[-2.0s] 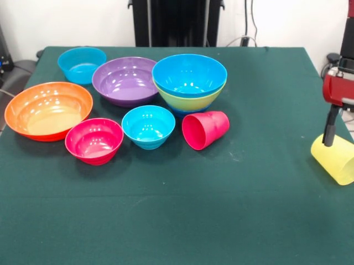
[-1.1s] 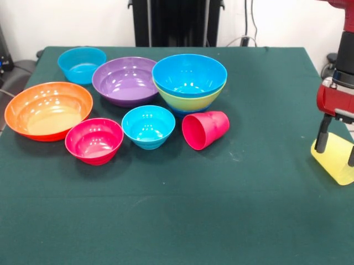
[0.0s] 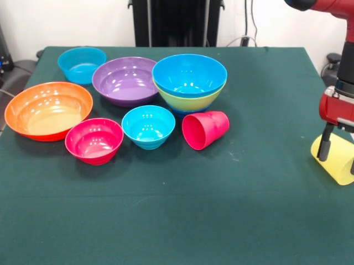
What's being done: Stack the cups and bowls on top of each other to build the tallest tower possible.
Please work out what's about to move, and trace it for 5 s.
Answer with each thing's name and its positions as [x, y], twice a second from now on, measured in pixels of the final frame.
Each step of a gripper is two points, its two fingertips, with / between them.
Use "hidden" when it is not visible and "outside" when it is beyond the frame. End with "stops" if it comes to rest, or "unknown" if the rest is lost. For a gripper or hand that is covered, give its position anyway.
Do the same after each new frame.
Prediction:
gripper: [353, 172]/[327, 161] outside/[338, 166] outside outside outside outside outside outside outside outside outside

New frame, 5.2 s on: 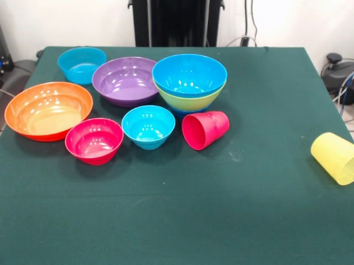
gripper: outside outside outside/[352, 129] outside/[350, 127] outside outside outside/[341, 127] outside/[341, 126] outside/[343, 126] [350, 142]/[329, 132] [351, 148]/[329, 138]

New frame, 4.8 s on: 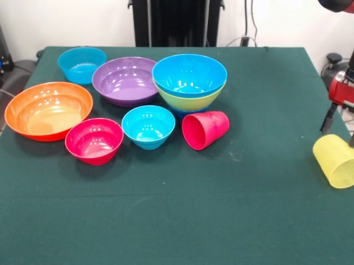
yellow cup: [338, 162] [337, 166] [337, 168] [337, 169] [336, 169] [333, 169] [330, 169] [329, 168] [332, 168] [336, 168] [340, 168]
gripper: [350, 146]/[329, 136] [352, 151]/[330, 141] [351, 153]/[329, 142] [351, 153]/[329, 143] [348, 153]/[327, 142] [341, 152]/[320, 142] [335, 152]/[314, 141] [333, 151]/[312, 140] [326, 148]/[305, 137] [327, 146]/[307, 134] [339, 141]/[317, 130]

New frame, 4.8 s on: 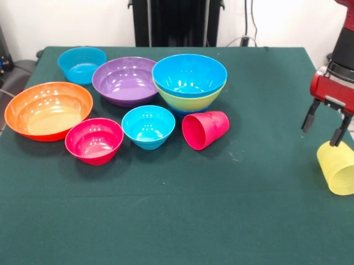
yellow cup: [340, 168] [340, 167] [340, 167] [340, 167] [347, 168] [350, 167] [339, 166] [332, 165] [334, 165] stops
gripper: [333, 143]/[312, 132] [352, 136]/[328, 125] outside/[332, 131] outside/[334, 147] outside/[349, 151] outside/[347, 150] outside/[338, 141] outside/[343, 128] outside outside/[352, 114] [349, 126]/[324, 113]

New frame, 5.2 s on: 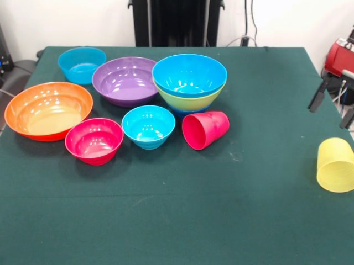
gripper: [342, 126]/[318, 113] [330, 124]/[307, 112] [328, 124]/[305, 112] [331, 126]/[309, 113] [334, 128]/[312, 115] [342, 129]/[320, 118] outside/[334, 122] [353, 141]/[331, 130] outside/[344, 139] outside outside

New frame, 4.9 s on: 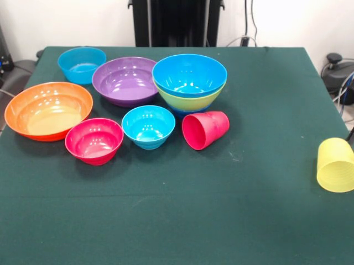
yellow cup: [336, 165] [336, 165] [336, 165] [336, 165] [336, 165] [336, 165] [336, 165] [335, 166] [333, 166] [328, 167] [326, 166]
gripper: outside outside/[351, 138] outside/[353, 134] outside/[353, 134] outside/[352, 135] outside/[345, 143] outside/[338, 151] outside/[338, 151] outside/[334, 152] [348, 164]/[326, 153] [342, 165]/[319, 153]

